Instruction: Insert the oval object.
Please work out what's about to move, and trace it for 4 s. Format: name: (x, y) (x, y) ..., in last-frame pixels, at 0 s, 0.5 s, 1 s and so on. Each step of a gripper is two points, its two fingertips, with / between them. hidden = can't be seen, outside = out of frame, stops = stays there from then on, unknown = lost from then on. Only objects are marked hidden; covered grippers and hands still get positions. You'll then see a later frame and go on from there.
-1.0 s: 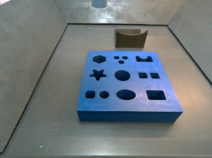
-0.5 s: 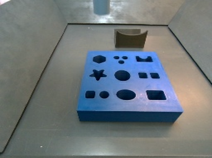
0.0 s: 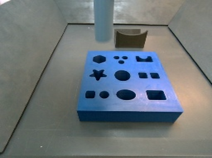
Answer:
light blue oval peg: (104, 15) (110, 29) (116, 43) (122, 48) (123, 61) (134, 75) (130, 76) hidden hidden
gripper: outside (117, 23)/(100, 18) (126, 42)/(115, 33) (131, 50)/(125, 39) (127, 66)/(128, 54) (138, 80)/(139, 69) (134, 81)/(136, 69) (131, 89)/(133, 77) (127, 98)/(130, 86)

